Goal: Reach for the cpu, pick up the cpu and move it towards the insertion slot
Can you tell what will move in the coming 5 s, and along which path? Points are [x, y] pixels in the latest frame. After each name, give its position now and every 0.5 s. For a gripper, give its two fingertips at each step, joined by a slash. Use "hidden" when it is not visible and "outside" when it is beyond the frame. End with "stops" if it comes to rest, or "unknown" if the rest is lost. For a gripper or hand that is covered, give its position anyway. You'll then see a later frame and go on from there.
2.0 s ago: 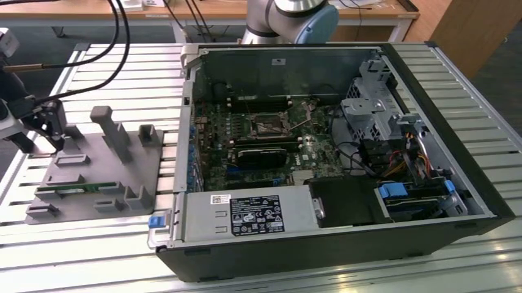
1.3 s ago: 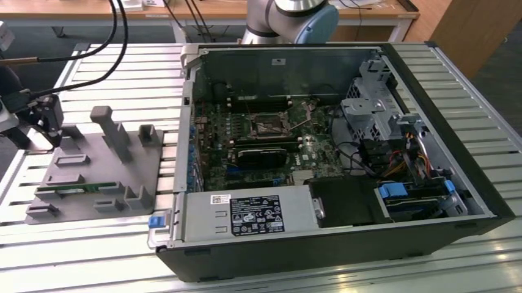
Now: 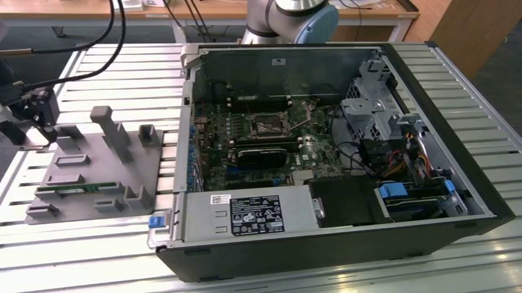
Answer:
silver square CPU: [35, 137] [33, 135] [29, 131] [24, 125] [16, 118] [9, 109] [3, 101] [1, 94] [2, 92] [4, 92] [7, 91]
black two-finger gripper: [22, 142]/[52, 139] [20, 140]/[50, 137] [15, 136]/[47, 133] [9, 130]/[42, 128] [1, 123]/[35, 120] [0, 114]/[28, 112] [0, 106]/[20, 104] [0, 99]/[14, 97] [0, 97]/[17, 95] [0, 96]/[22, 94] [0, 96]/[26, 94]

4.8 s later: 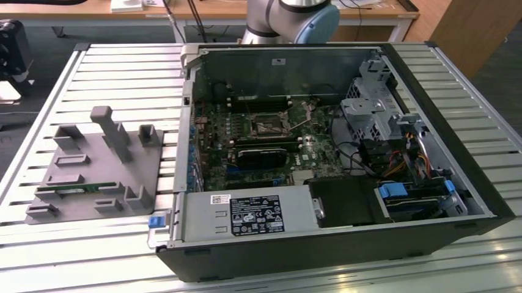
silver square CPU: [5, 91] [9, 91] [8, 89] [9, 87] [14, 87] [21, 87] [28, 86] [35, 86] [42, 85] [48, 85] [53, 85]
black two-finger gripper: [0, 96]/[24, 94] [0, 96]/[29, 94] [0, 94]/[28, 91] [0, 92]/[28, 90] [0, 92]/[34, 90] [6, 91]/[41, 89] [13, 91]/[48, 88] [20, 90]/[55, 88] [26, 89]/[62, 87] [32, 89]/[68, 87] [38, 89]/[73, 87]

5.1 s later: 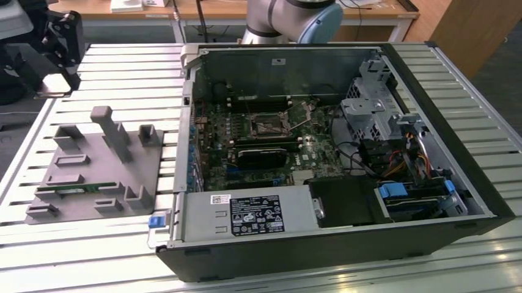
silver square CPU: [55, 85] [60, 84] [66, 84] [72, 84] [78, 84] [86, 84] [95, 83] [104, 83] [115, 82] [124, 82] [133, 81]
black two-finger gripper: [39, 89]/[74, 87] [44, 89]/[79, 87] [50, 89]/[85, 87] [56, 89]/[92, 87] [62, 89]/[98, 86] [70, 89]/[106, 86] [78, 88]/[115, 86] [87, 88]/[124, 86] [98, 87]/[134, 85] [107, 87]/[143, 85] [116, 87]/[151, 85]

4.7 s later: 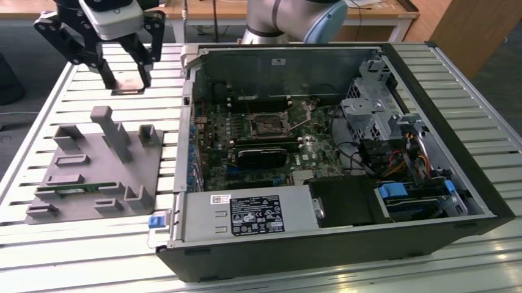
silver square CPU: [128, 81] [136, 81] [143, 81] [150, 81] [157, 81] [169, 80] [181, 80] [194, 79] [207, 79] [220, 78] [231, 78]
black two-finger gripper: [111, 87]/[147, 85] [119, 87]/[154, 85] [126, 86]/[162, 85] [132, 86]/[168, 84] [139, 85]/[175, 84] [152, 85]/[187, 83] [164, 84]/[199, 83] [177, 84]/[212, 82] [189, 84]/[224, 82] [202, 83]/[237, 82] [213, 82]/[248, 81]

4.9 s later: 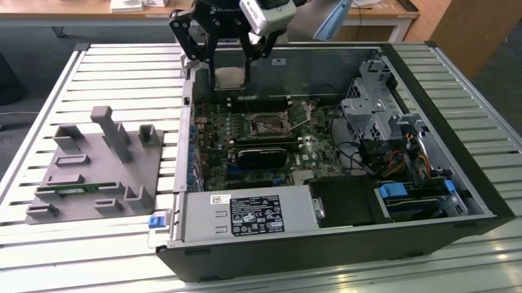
silver square CPU: [230, 78] [236, 75] [242, 73] [247, 70] [253, 67] [259, 65] [266, 64] [272, 62] [276, 61] [277, 58] [277, 55]
black two-finger gripper: [212, 83]/[247, 81] [218, 80]/[253, 79] [225, 77]/[258, 76] [231, 74]/[264, 73] [237, 71]/[269, 70] [244, 69]/[275, 68] [251, 68]/[282, 67] [257, 67]/[288, 66] [261, 65]/[292, 65] [263, 62]/[293, 61] [263, 59]/[293, 58]

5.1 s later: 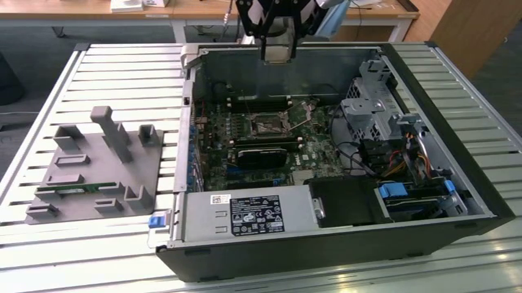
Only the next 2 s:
silver square CPU: [277, 55] [278, 52] [279, 49] [280, 46] [281, 44]
black two-finger gripper: [263, 59]/[293, 58] [264, 56]/[294, 55] [265, 53]/[295, 52] [266, 50]/[296, 49] [267, 48]/[296, 47]

